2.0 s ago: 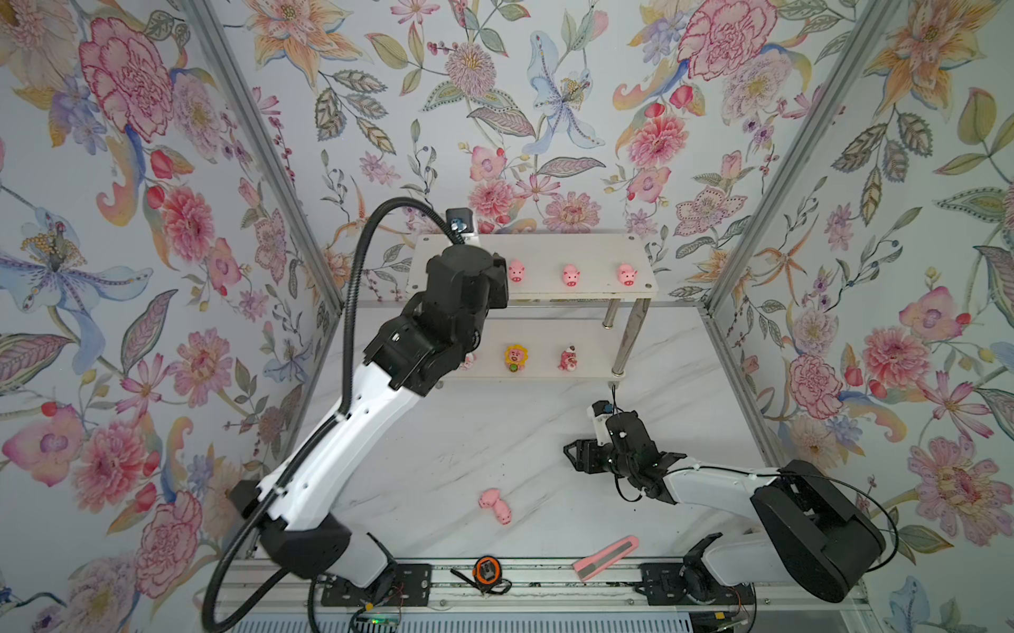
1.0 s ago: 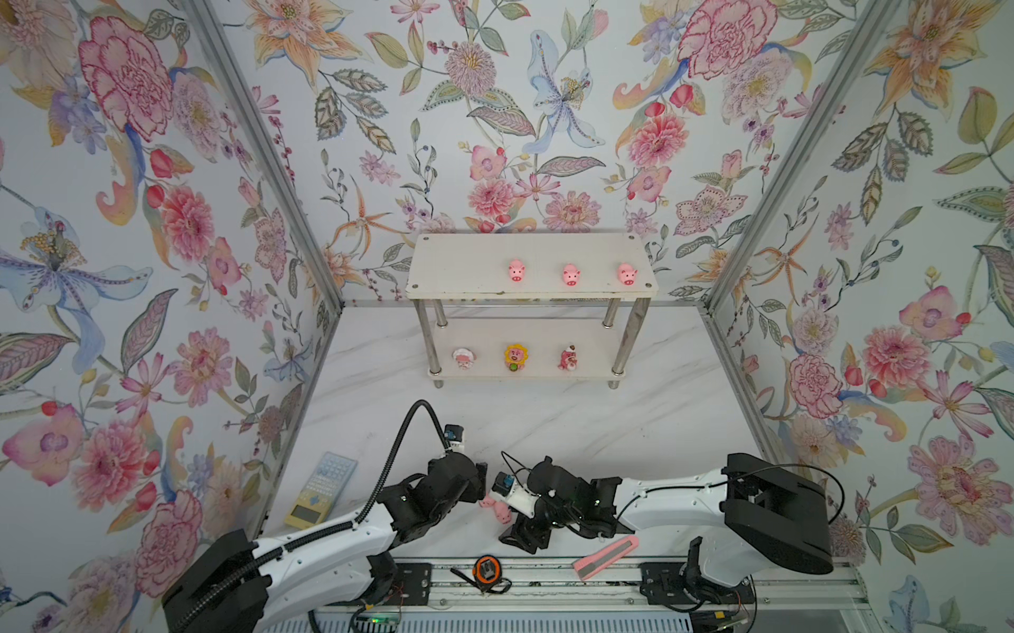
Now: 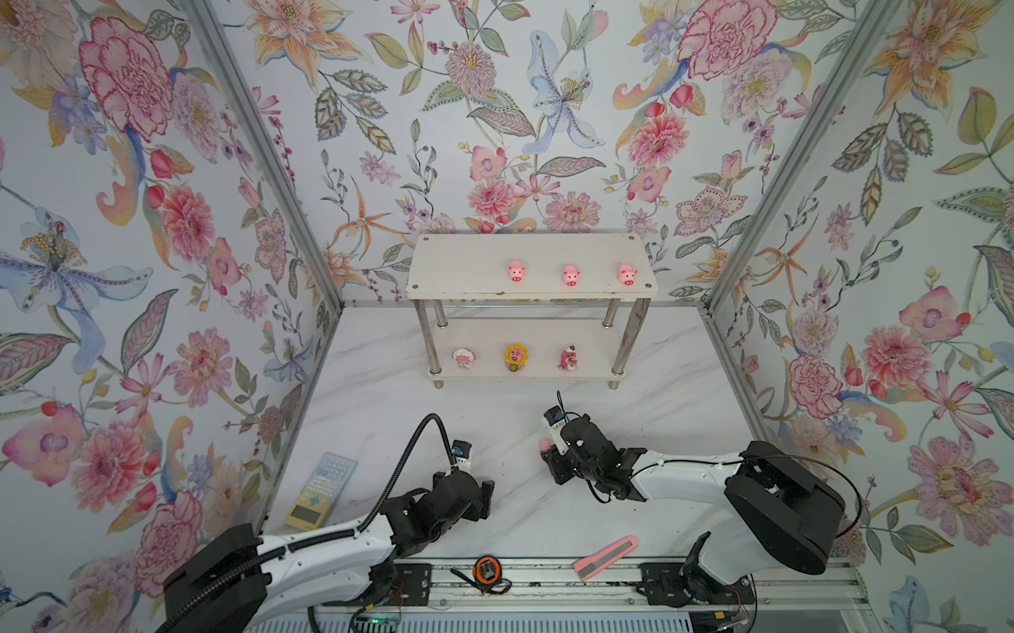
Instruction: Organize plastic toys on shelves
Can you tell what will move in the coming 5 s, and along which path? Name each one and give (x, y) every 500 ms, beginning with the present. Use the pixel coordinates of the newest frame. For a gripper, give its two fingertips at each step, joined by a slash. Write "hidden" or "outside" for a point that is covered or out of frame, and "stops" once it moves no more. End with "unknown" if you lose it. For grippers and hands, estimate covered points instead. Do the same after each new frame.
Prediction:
robot's left gripper: (462, 478)/(493, 485) (476, 483)/(503, 492) (470, 474)/(500, 482) (480, 480)/(509, 491) (475, 481)/(502, 490) (447, 483)/(475, 487) (469, 477)/(501, 483) (473, 489)/(496, 491) (482, 489)/(494, 490) (469, 391)/(480, 391) (473, 233)/(486, 234)
robot's right gripper: (542, 456)/(550, 451) (547, 459)/(566, 451) (546, 457)/(566, 448) stops

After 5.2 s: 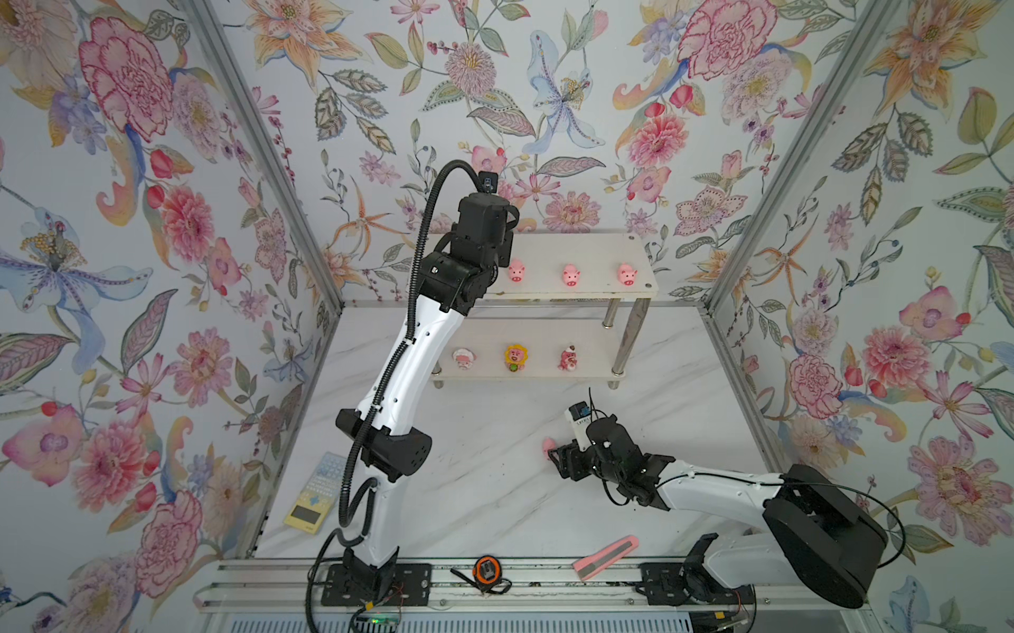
robot's left gripper: (475, 227)/(487, 228) (471, 250)/(481, 251) (461, 264)/(472, 265) (463, 262)/(477, 263) (460, 264)/(488, 266) (435, 265)/(470, 266) (475, 388)/(501, 395) (483, 406)/(511, 413) (524, 432)/(552, 447) (541, 439)/(569, 455) (540, 447)/(555, 453)
robot's right gripper: (549, 453)/(572, 444) (550, 451)/(573, 443) (549, 453)/(572, 444) (549, 453)/(571, 444) (549, 453)/(572, 444) (549, 452)/(572, 443) (557, 456)/(577, 451) (536, 476)/(558, 469) (585, 437)/(608, 437) (583, 453)/(606, 454) (581, 453)/(603, 453)

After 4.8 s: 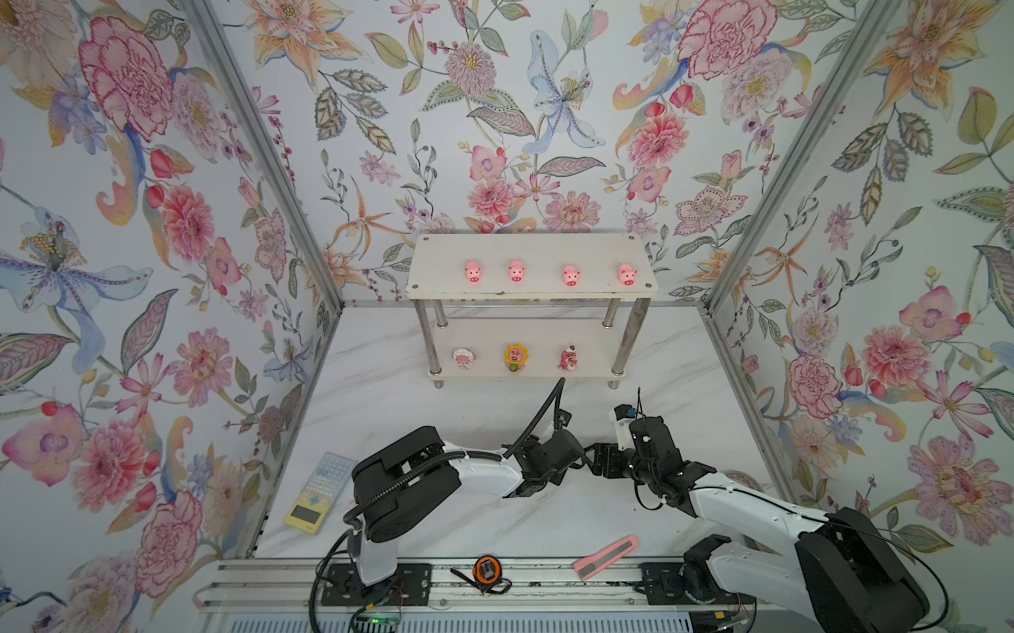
robot's left gripper: (541, 444)/(562, 455) (536, 445)/(546, 448) (480, 341)/(492, 342) (425, 267)/(437, 267) (420, 263)/(432, 264) (423, 268)/(435, 269) (419, 270)/(438, 272) (409, 259)/(441, 262) (407, 249)/(442, 252) (420, 261)/(445, 264) (424, 265)/(442, 267)

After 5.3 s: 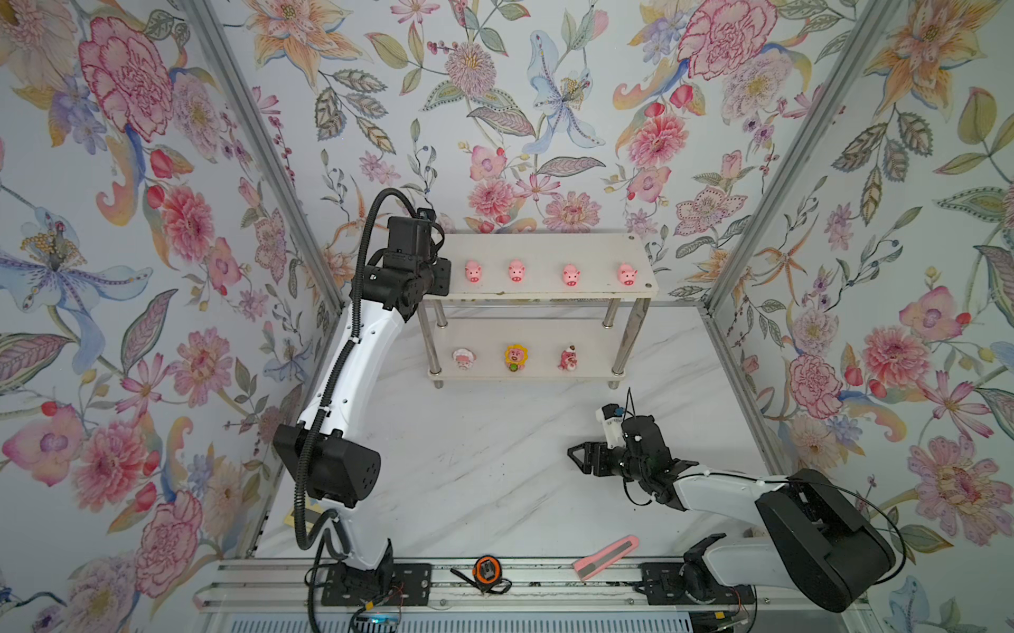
robot's left gripper: (423, 268)/(440, 270) (418, 268)/(446, 272) (403, 250)/(435, 253) (429, 273)/(458, 279) (469, 276)/(497, 284) (440, 332)/(467, 339) (418, 334)/(448, 339) (412, 348)/(442, 351) stops
robot's right gripper: (569, 453)/(589, 453) (568, 453)/(588, 453) (568, 453)/(589, 453) (581, 421)/(599, 418) (584, 356)/(605, 350) (591, 301)/(618, 295) (575, 295)/(605, 288) (562, 284)/(593, 277) (558, 280)/(585, 275) (564, 276)/(582, 273) (566, 276)/(583, 274)

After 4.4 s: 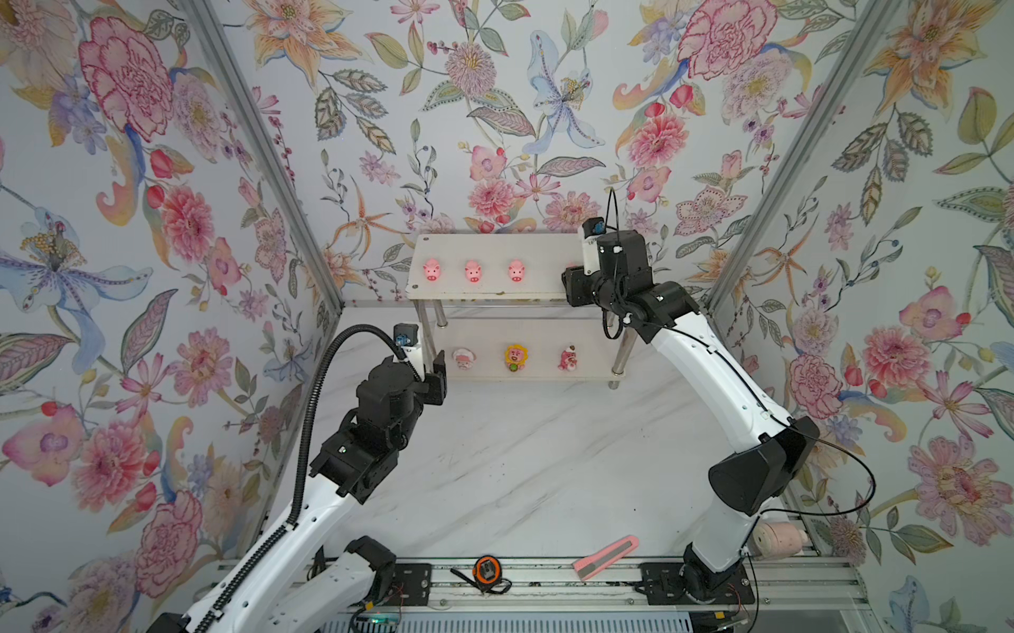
robot's right gripper: (563, 276)/(583, 273) (566, 276)/(582, 274) (561, 277)/(585, 273) (521, 262)/(552, 253) (548, 276)/(581, 269) (556, 278)/(583, 274) (565, 275)/(581, 273) stops

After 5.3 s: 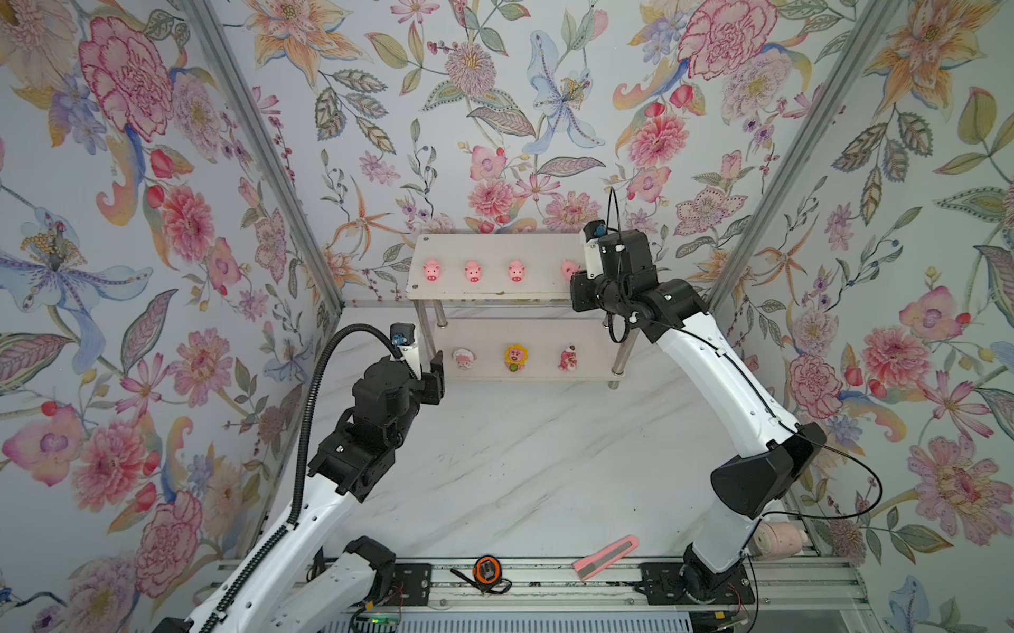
robot's right gripper: (572, 282)/(581, 280) (563, 276)/(595, 270) (557, 274)/(581, 269) (564, 270)/(580, 268) (565, 271)/(577, 270) (570, 273)/(582, 273) (561, 273)/(588, 273) (554, 275)/(582, 274) (558, 274)/(587, 273) (528, 260)/(562, 254) (500, 277)/(531, 268)

